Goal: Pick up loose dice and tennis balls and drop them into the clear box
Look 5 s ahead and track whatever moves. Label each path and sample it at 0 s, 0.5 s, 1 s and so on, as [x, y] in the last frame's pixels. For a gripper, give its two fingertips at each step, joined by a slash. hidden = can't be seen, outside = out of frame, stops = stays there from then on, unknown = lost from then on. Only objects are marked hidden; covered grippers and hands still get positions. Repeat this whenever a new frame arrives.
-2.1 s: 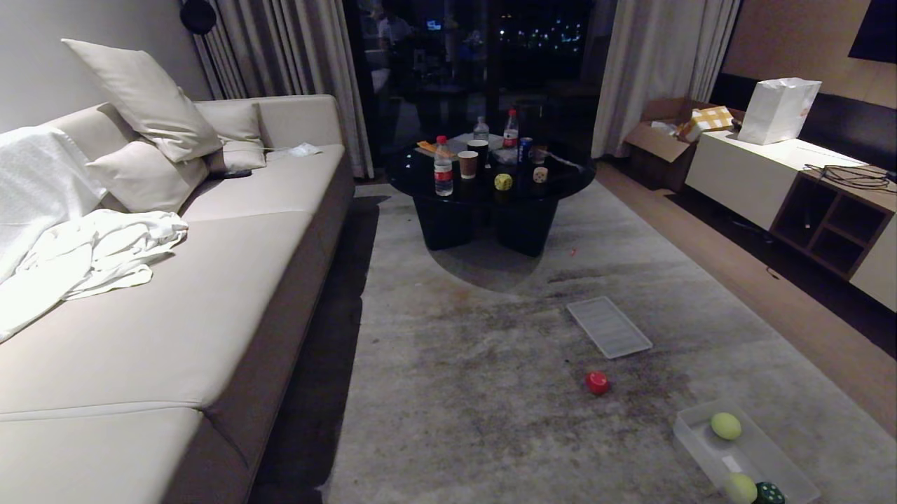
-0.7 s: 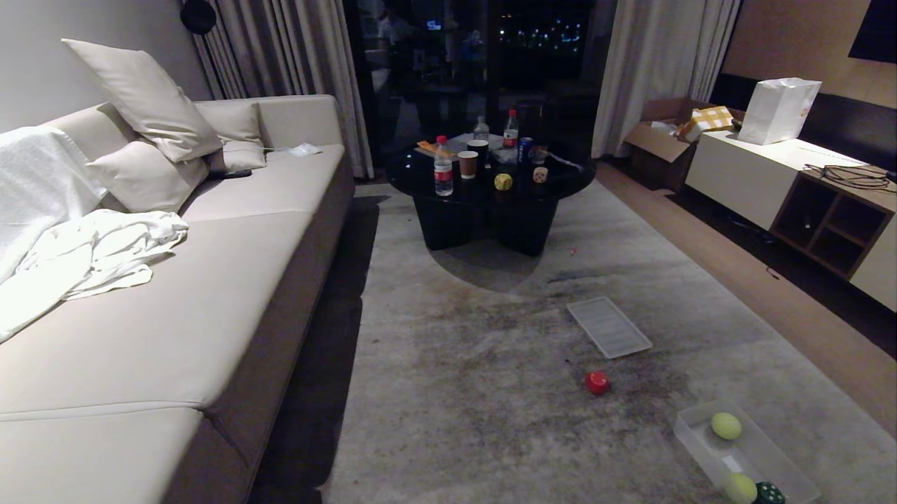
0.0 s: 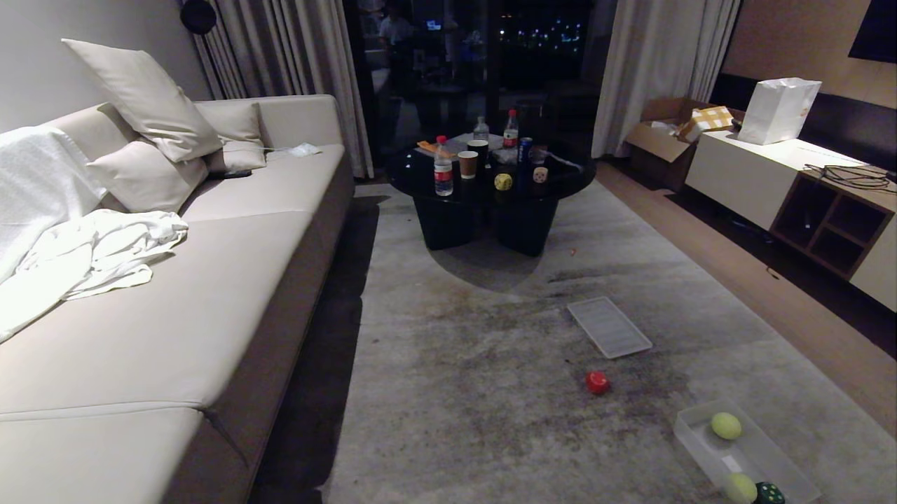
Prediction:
red die: [597, 382] [597, 382] [598, 384] [606, 402] [620, 435] [631, 460] [636, 459] [637, 443] [639, 428] [640, 411] [645, 392]

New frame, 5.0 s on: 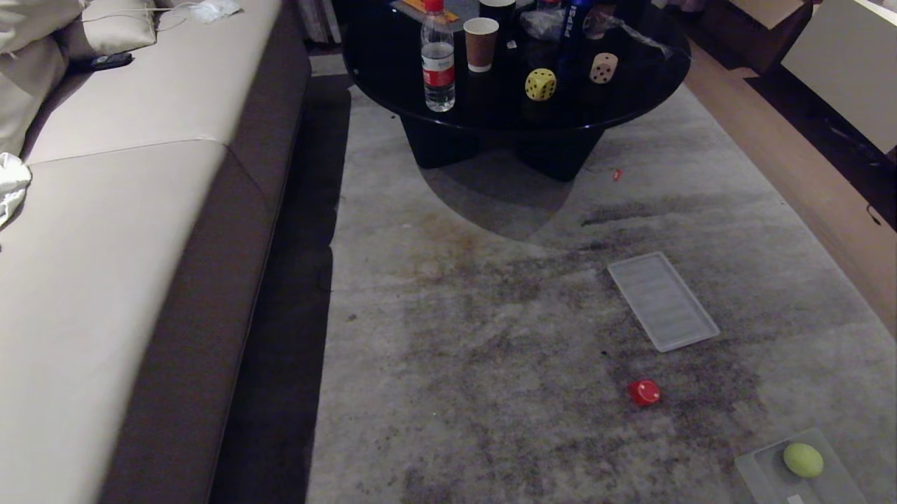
red die: [645, 392] [651, 376] [659, 359] [669, 344] [681, 330] [694, 317] [704, 309] stops
right gripper: outside outside outside outside outside outside outside outside [798, 372]/[802, 378] [727, 340]/[745, 343] [703, 325]/[716, 323]

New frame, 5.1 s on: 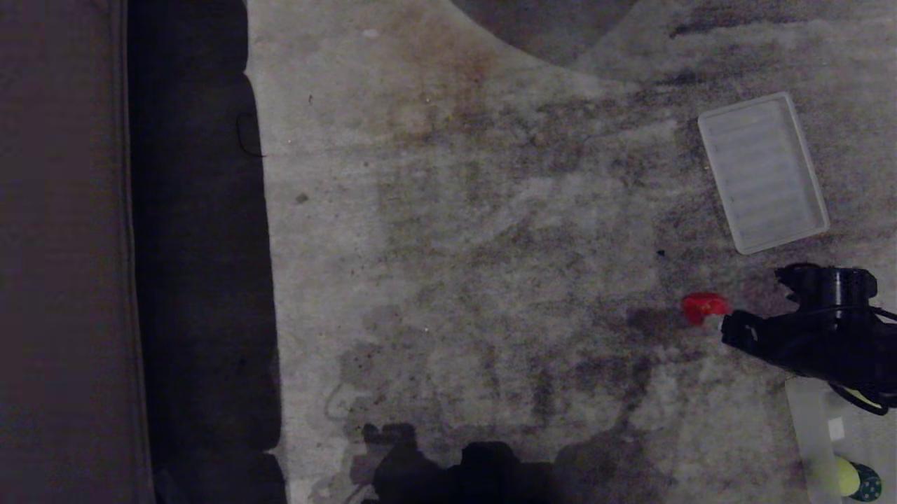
red die: [704, 309] [704, 309] [704, 309] [704, 309] [704, 311] [710, 319] [712, 325] [712, 328] [714, 331] [721, 334] [772, 323]
right gripper: [699, 322]/[711, 319] [683, 318]/[702, 313] [684, 321]/[702, 309] [683, 322]/[704, 307] [684, 324]/[705, 306] [693, 331]/[708, 314] [694, 336]/[709, 319] [689, 338]/[708, 322] [693, 338]/[710, 326] [704, 337]/[715, 329] [754, 323]/[764, 322]

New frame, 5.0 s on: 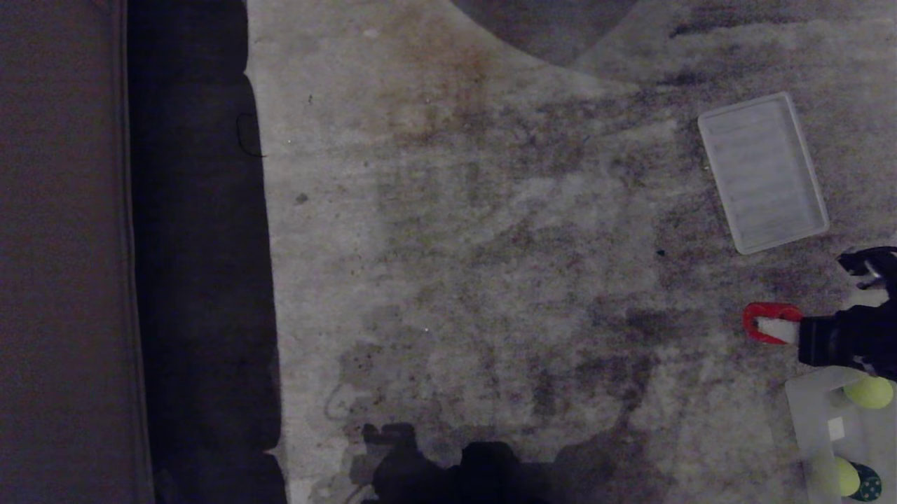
red die: [772, 323] [814, 399] [856, 474] [883, 503] [895, 503] stops
right gripper: [754, 323]/[764, 322] [802, 399]/[806, 398] [850, 474]/[848, 474] [870, 503]/[866, 503] outside outside outside outside outside outside outside

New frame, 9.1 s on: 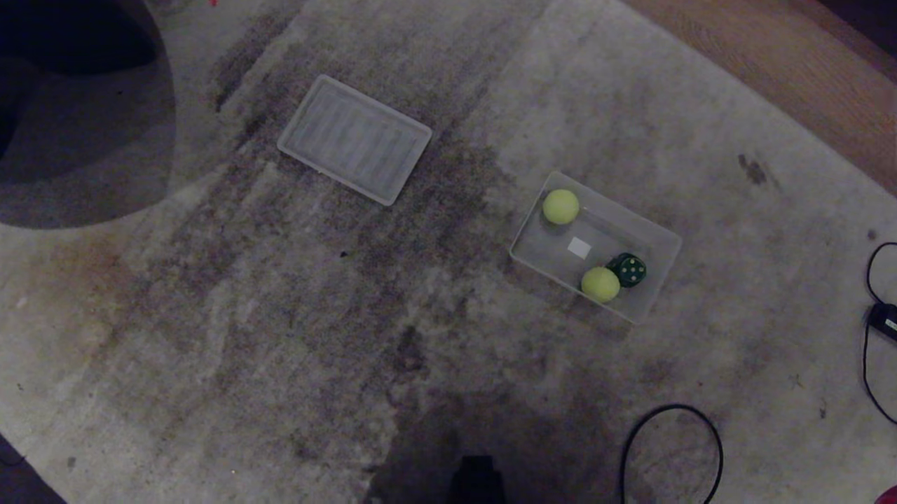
red die: [896, 503] hidden hidden hidden [848, 379] [715, 258] [644, 214] [632, 223] [619, 229] stops
right gripper: outside outside outside outside [837, 373]/[835, 379] [702, 251]/[705, 258] [625, 214]/[638, 218] [631, 245]/[653, 249] [703, 300]/[716, 307] [833, 426]/[840, 434] outside

